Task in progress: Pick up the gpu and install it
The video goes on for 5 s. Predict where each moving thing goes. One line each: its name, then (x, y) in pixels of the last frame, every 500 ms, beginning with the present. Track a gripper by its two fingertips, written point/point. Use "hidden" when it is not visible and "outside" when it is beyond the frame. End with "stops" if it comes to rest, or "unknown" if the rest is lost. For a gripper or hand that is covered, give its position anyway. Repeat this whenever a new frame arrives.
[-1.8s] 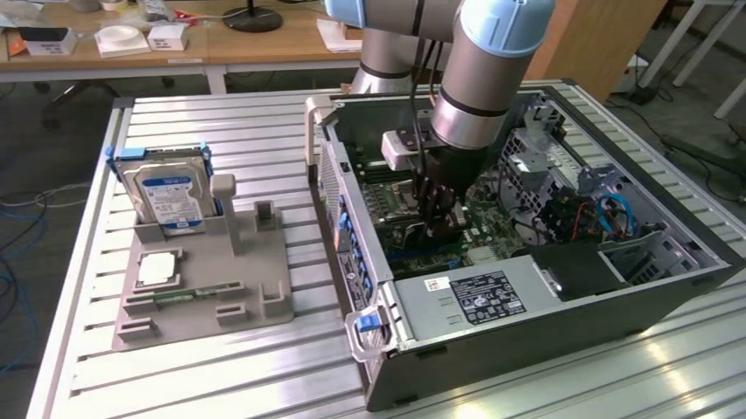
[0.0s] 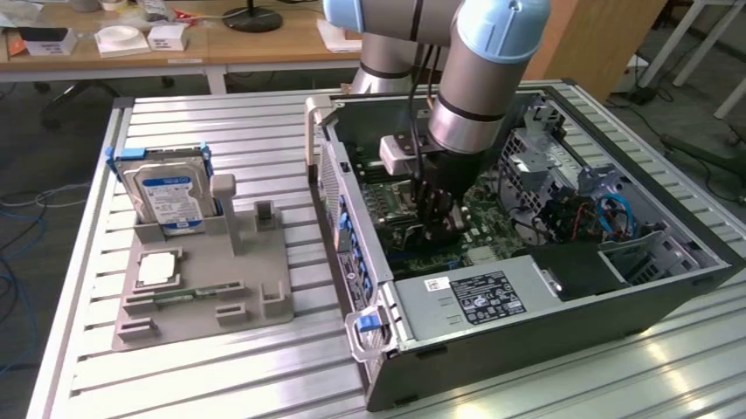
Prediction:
gripper: (420, 235)/(424, 244) (419, 236)/(423, 245) (419, 236)/(423, 245) (419, 236)/(423, 245) (419, 236)/(423, 245) (418, 233)/(424, 245) (419, 232)/(425, 244) (420, 228)/(426, 240) (422, 222)/(428, 235) stops

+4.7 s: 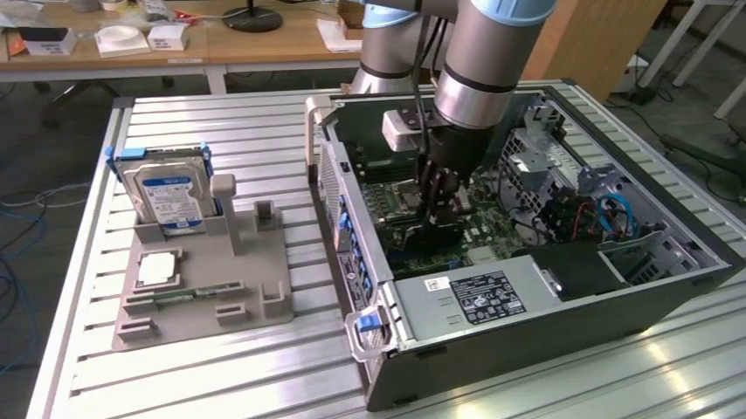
gripper: (423, 219)/(429, 231) (424, 221)/(428, 229) (425, 217)/(429, 225) (425, 216)/(429, 224) (427, 220)/(427, 220) (432, 219)/(432, 219) (438, 218)/(438, 218) (441, 217)/(441, 218) stops

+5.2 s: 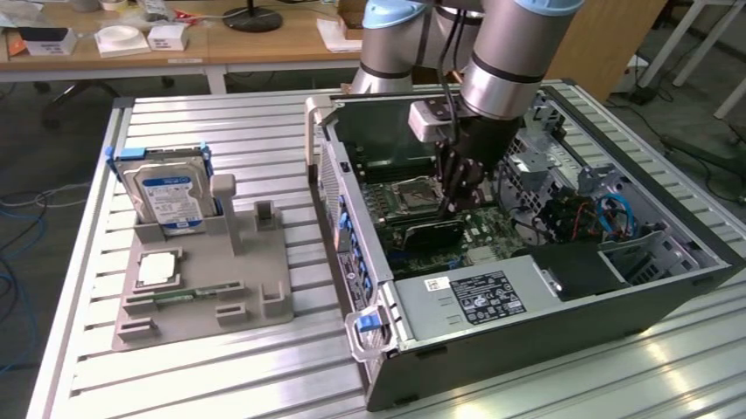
gripper: (446, 217)/(446, 217) (445, 219)/(445, 219) (444, 221)/(444, 221) (444, 223)/(444, 223) (443, 224)/(444, 224) (443, 223)/(444, 223) (444, 220)/(444, 220) (432, 222)/(432, 222) (417, 225)/(417, 225) (409, 227)/(409, 227) (405, 228)/(405, 228)

